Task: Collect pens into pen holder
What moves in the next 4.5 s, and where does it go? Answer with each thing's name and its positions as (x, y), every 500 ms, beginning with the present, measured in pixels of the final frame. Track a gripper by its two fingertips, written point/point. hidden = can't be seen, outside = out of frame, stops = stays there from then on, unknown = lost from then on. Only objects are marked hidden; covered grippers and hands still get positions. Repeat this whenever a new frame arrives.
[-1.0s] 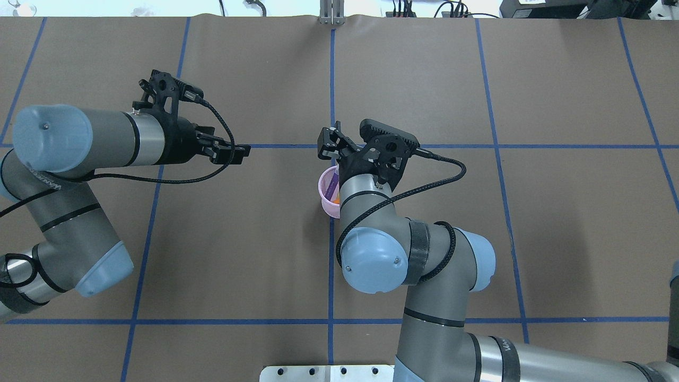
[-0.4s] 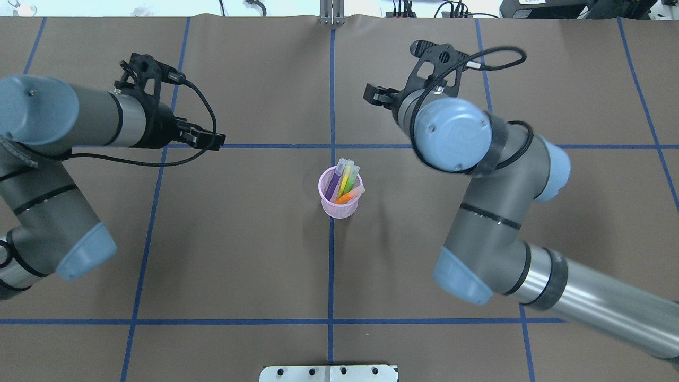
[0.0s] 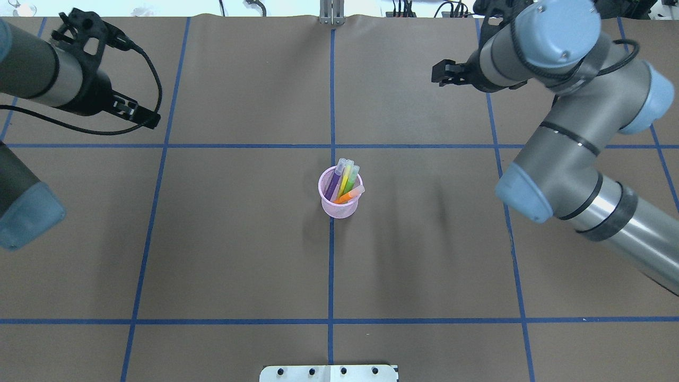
robot's left gripper: (113, 99)/(154, 120) outside/(29, 109) outside outside outside outside outside outside outside outside
robot's right gripper: (445, 82)/(489, 85) (565, 84)/(608, 74) outside outside outside outside outside stops

